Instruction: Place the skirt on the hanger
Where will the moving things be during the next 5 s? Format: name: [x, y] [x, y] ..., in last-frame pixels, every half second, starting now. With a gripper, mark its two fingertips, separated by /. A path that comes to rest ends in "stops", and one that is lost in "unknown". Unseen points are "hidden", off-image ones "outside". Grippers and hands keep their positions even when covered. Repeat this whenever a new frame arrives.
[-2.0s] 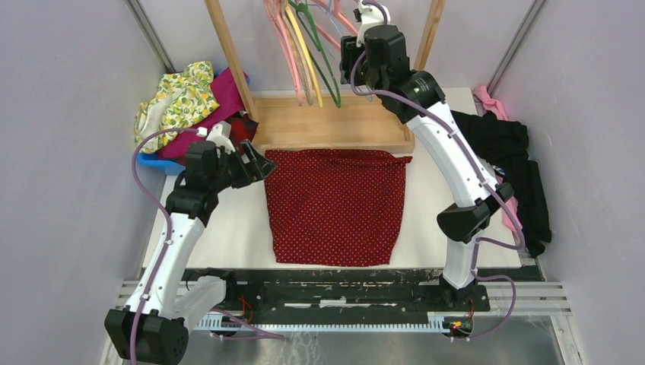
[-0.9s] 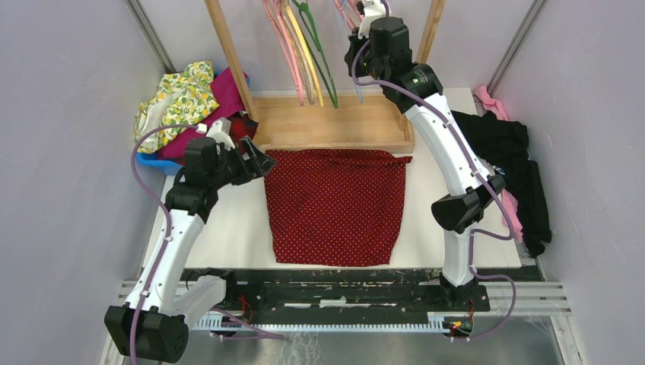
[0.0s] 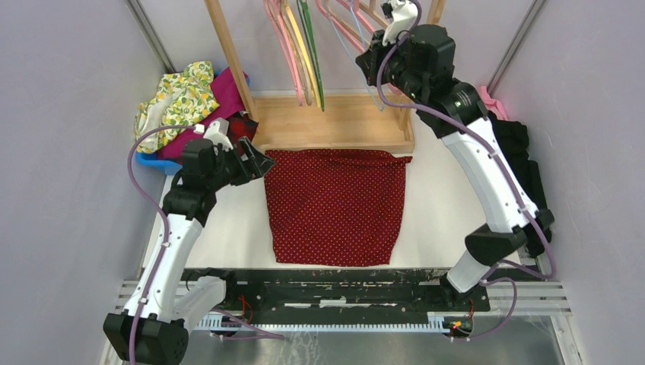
light blue wire hanger: [363, 52] [363, 72] [379, 127] [381, 159] [346, 195] [300, 224] [270, 235] [265, 232] [268, 222] [272, 212] [277, 202]
beige hanger: [381, 38] [377, 40] [381, 43] [379, 44] [379, 45] [380, 46] [378, 46] [375, 48] stops
robot's left gripper: [254, 167]/[273, 161] [252, 170]/[274, 163] [251, 179]/[273, 172] [251, 183]/[273, 176] [253, 184]/[275, 178] [251, 188]/[273, 182] [249, 197]/[271, 192] stops
robot's right gripper: [359, 57]/[359, 57] [370, 101]/[370, 101] [388, 150]/[388, 150] [390, 179]/[390, 179] [365, 221]/[365, 221] [307, 255]/[307, 255] [272, 261]/[272, 261] [268, 256]/[268, 256] [273, 242]/[273, 242] [277, 236]/[277, 236] [282, 224]/[282, 224]

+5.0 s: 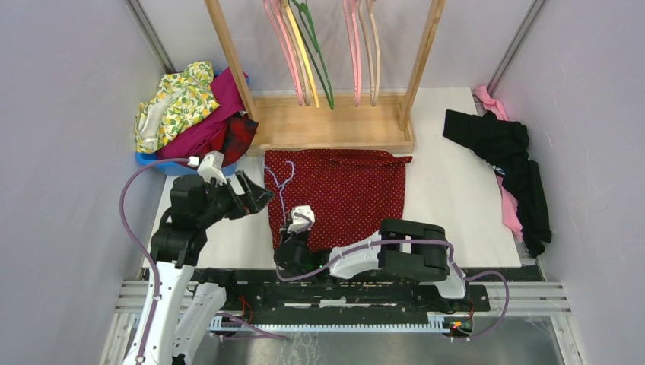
light blue wire hanger: [277, 202] [276, 200] [277, 203] [278, 204] [278, 205] [279, 204] [280, 204] [281, 204] [283, 203] [286, 201] [293, 199]
robot's left gripper: [250, 199]/[272, 193] [252, 201]/[274, 196] [257, 209]/[275, 202] [260, 213]/[275, 202] [258, 208]/[266, 201] [262, 203]/[271, 197] [262, 204]/[273, 198] [268, 200]/[272, 198] [270, 196]/[270, 196] stops
robot's right gripper: [282, 224]/[282, 224] [280, 216]/[280, 216] [283, 224]/[283, 224] [284, 223]/[284, 223] [285, 222]/[285, 222] [285, 222]/[285, 222] [285, 221]/[285, 221] [286, 222]/[286, 222] [287, 221]/[287, 221] [292, 219]/[292, 219] [299, 217]/[299, 217]

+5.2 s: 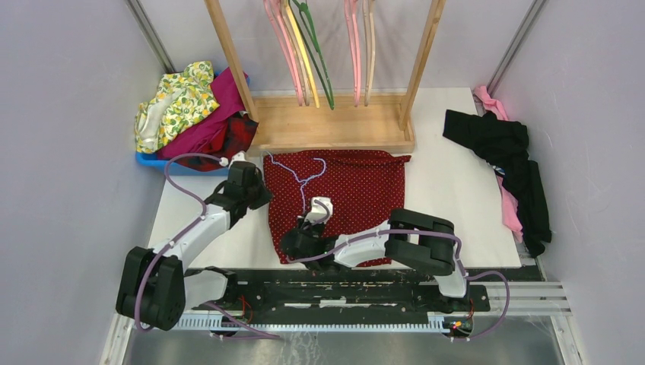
light blue wire hanger: [296, 199] [298, 199] [295, 199] [293, 200] [310, 197] [319, 199] [308, 201] [321, 201] [333, 201] [330, 197] [337, 203]
robot's left gripper: [271, 194]/[271, 194] [269, 195]/[269, 195] [268, 193]/[268, 193] [268, 193]/[268, 193] [268, 193]/[268, 193] [263, 203]/[273, 198] [282, 215]/[289, 213] [289, 239]/[293, 238] [289, 239]/[293, 238] [287, 244]/[292, 242] [290, 213]/[299, 210]
robot's right gripper: [301, 217]/[301, 217] [304, 217]/[304, 217] [299, 218]/[299, 218] [307, 219]/[307, 219] [321, 215]/[321, 215] [329, 218]/[329, 218] [318, 219]/[318, 219] [322, 222]/[322, 222] [344, 223]/[344, 223] [334, 218]/[334, 218] [346, 225]/[346, 225]

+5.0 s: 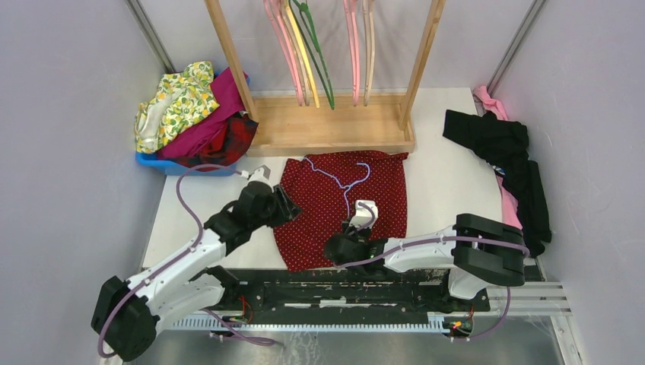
light blue wire hanger: [338, 203] [336, 202] [336, 202] [336, 202] [338, 202] [348, 202] [354, 201] [352, 198] [352, 199] [354, 204] [357, 203]
robot's left gripper: [290, 213]/[299, 209] [283, 192]/[287, 191] [273, 182]/[284, 178] [277, 181]/[277, 181] [267, 181]/[267, 181] [260, 186]/[260, 186] [259, 186]/[262, 185] [261, 185]/[267, 182] [280, 188]/[285, 186] [297, 205]/[302, 204] [298, 206]/[302, 205]

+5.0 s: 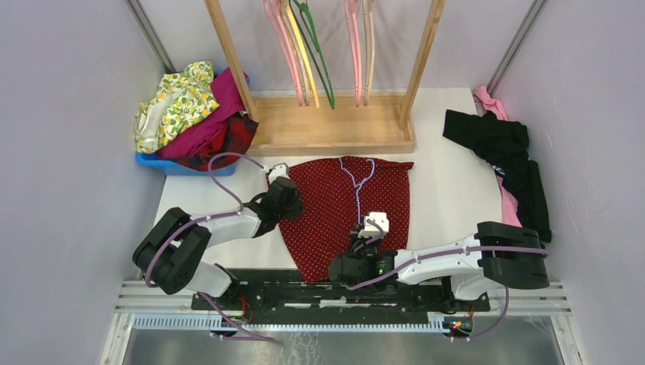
red polka-dot skirt: [345, 214] [353, 209] [357, 200] [374, 187] [397, 166] [383, 160] [382, 150] [383, 139] [383, 128] [388, 119] [385, 102]
light blue wire hanger: [357, 203] [365, 192] [372, 180] [395, 154] [413, 129] [404, 114] [401, 101] [399, 88] [397, 74] [399, 64] [405, 48]
robot's left gripper: [297, 206]/[302, 205] [294, 199]/[300, 198] [299, 203]/[304, 202] [300, 203]/[305, 202] [293, 203]/[309, 200] [286, 204]/[310, 199] stops
robot's right gripper: [357, 224]/[357, 224] [365, 213]/[365, 213] [377, 205]/[377, 205] [400, 182]/[400, 182] [421, 164]/[421, 164] [413, 144]/[413, 144] [408, 114]/[408, 114] [403, 97]/[403, 97] [405, 96]/[405, 96] [405, 89]/[405, 89] [408, 68]/[408, 68]

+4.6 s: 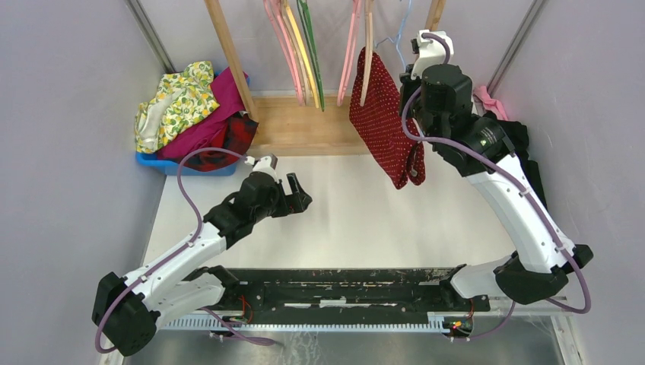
red polka-dot skirt: [389, 118] [384, 99] [393, 84] [391, 81] [396, 76] [398, 76] [400, 72] [397, 77] [397, 77] [397, 76] [394, 82]
light blue wire hanger: [399, 63] [406, 46] [414, 42] [413, 41] [414, 42] [415, 44] [418, 41] [415, 44] stops
robot's left gripper: [285, 202]/[309, 198] [286, 203]/[310, 199] [286, 203]/[310, 199] [286, 203]/[310, 199] [281, 199]/[307, 195] [262, 180]/[290, 173] [223, 156]/[248, 140] [222, 148]/[245, 132] [227, 155]/[252, 144] [231, 150]/[240, 147] [233, 143]/[233, 143]
robot's right gripper: [405, 87]/[405, 87] [410, 64]/[410, 64] [412, 53]/[412, 53] [404, 55]/[416, 56] [419, 92]/[448, 94] [419, 190]/[447, 192] [401, 203]/[425, 202] [393, 209]/[415, 208] [387, 209]/[406, 209] stops

